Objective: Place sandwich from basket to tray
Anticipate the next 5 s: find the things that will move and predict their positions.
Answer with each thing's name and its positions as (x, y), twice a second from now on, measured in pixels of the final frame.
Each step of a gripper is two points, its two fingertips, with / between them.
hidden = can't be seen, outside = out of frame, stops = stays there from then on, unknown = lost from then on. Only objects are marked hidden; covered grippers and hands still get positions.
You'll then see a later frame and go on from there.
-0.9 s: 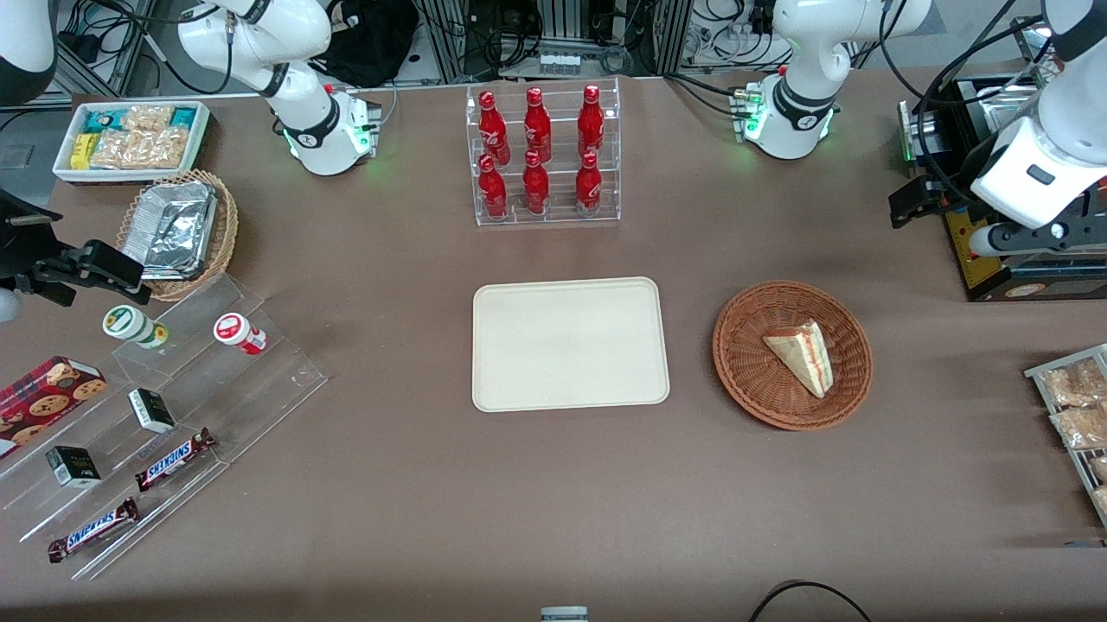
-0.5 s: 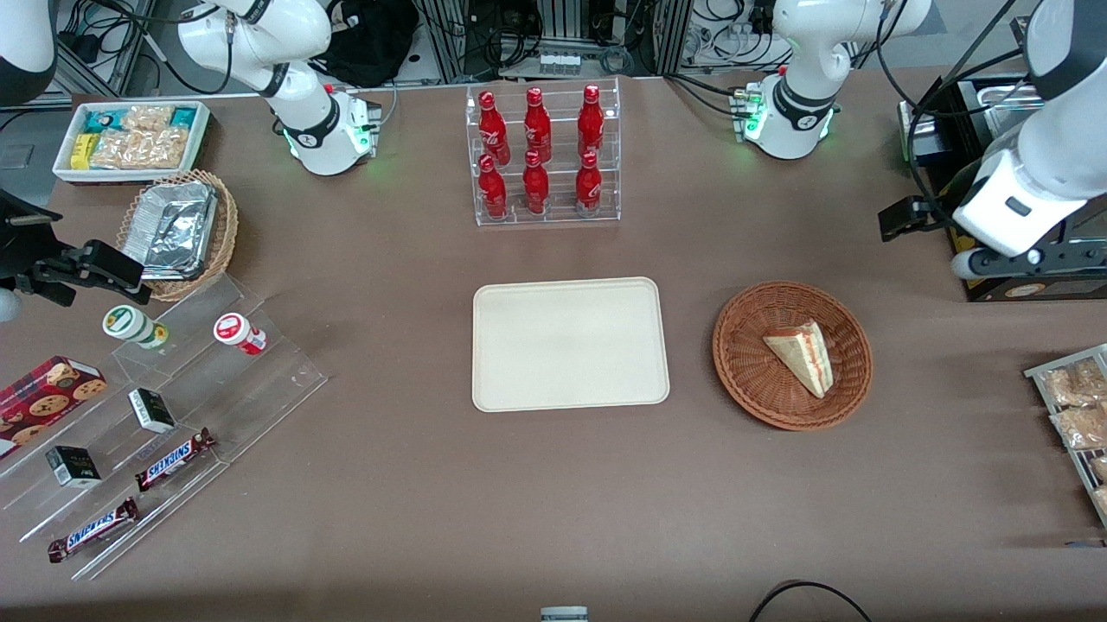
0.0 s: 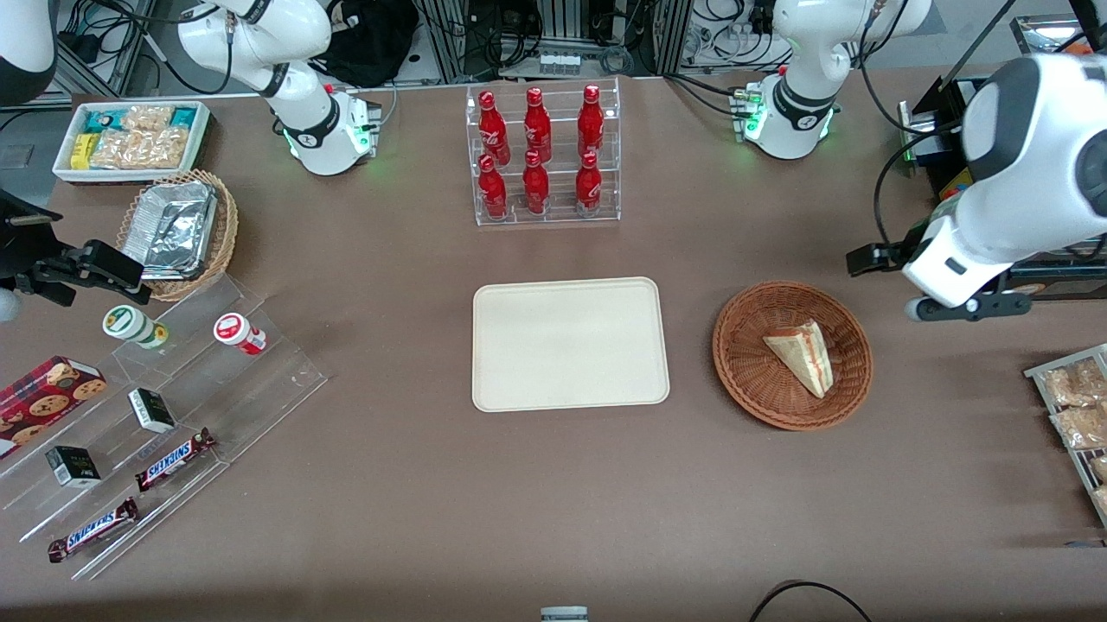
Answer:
triangular sandwich: (803, 356) (803, 356) (803, 356) (803, 356) (803, 356) (803, 356) (804, 348) (762, 335) (686, 342) (625, 349) (575, 352)
gripper: (855, 270)/(917, 265) (828, 298)/(883, 294) (808, 319)/(857, 310) (794, 336)/(833, 313) (787, 350)/(820, 321) (788, 350)/(810, 328) (799, 338)/(807, 330) (764, 315)/(772, 310) (682, 317)/(690, 315) (610, 325)/(617, 323) (567, 328)/(574, 326)

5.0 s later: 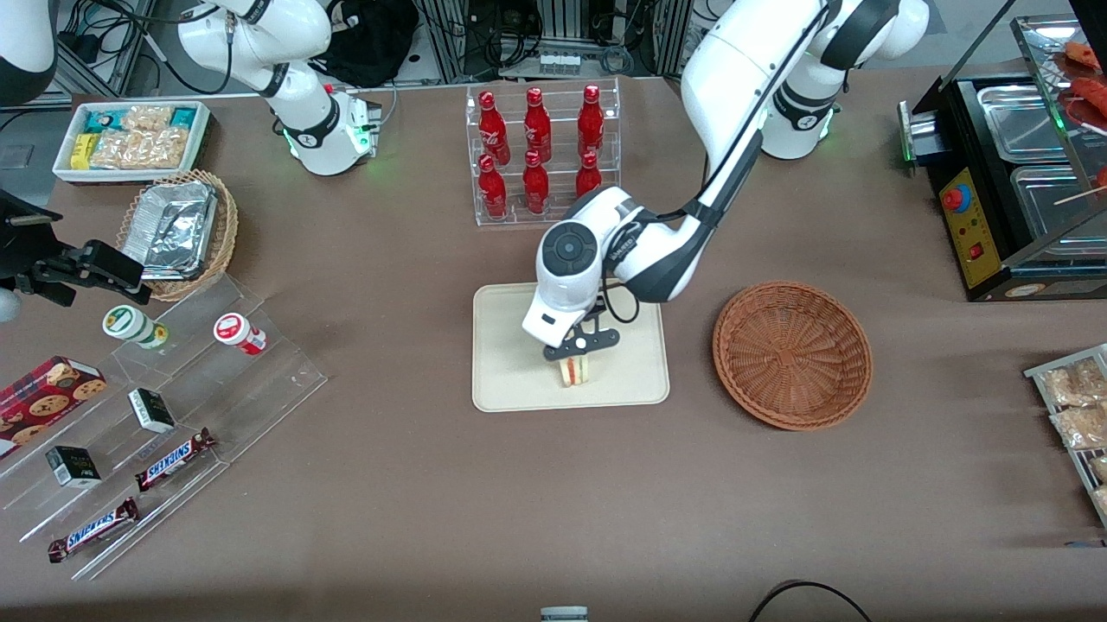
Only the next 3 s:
gripper: (565, 327)/(572, 326) (558, 322)/(565, 321) (556, 325)/(572, 322) (538, 319)/(586, 308) (575, 302)/(626, 289) (658, 319)/(713, 305) (738, 320)/(796, 312)

